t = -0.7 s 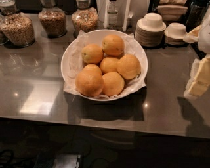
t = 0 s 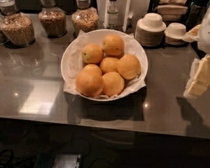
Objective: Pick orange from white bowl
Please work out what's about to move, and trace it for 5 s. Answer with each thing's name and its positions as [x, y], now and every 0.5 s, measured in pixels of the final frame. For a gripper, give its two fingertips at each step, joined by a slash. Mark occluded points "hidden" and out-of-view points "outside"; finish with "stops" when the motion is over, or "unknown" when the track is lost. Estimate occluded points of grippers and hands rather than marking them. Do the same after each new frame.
robot gripper: [188, 96]/[184, 38] [179, 93]/[167, 36] [170, 86]/[154, 32] [161, 79]/[148, 29] [154, 75]/[152, 32] [150, 77]/[149, 33] [147, 79]/[146, 33] [132, 83]/[130, 36] [125, 83]/[125, 37] [123, 81]/[122, 41] [124, 82]/[123, 39]

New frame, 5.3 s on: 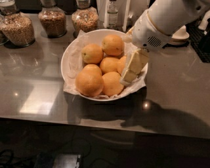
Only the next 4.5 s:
orange: [129, 67] [129, 67] [129, 67] [129, 67] [129, 67] [129, 66] [131, 64] [135, 59] [142, 52] [133, 64]
robot gripper: [123, 84]/[123, 39] [122, 83]/[123, 43] [122, 83]/[124, 44] [123, 84]/[126, 48] [124, 84]/[128, 52] [124, 81]/[130, 55] [126, 78]/[132, 53] [131, 74]/[136, 47] [138, 71]/[140, 37] [134, 91]/[124, 40]

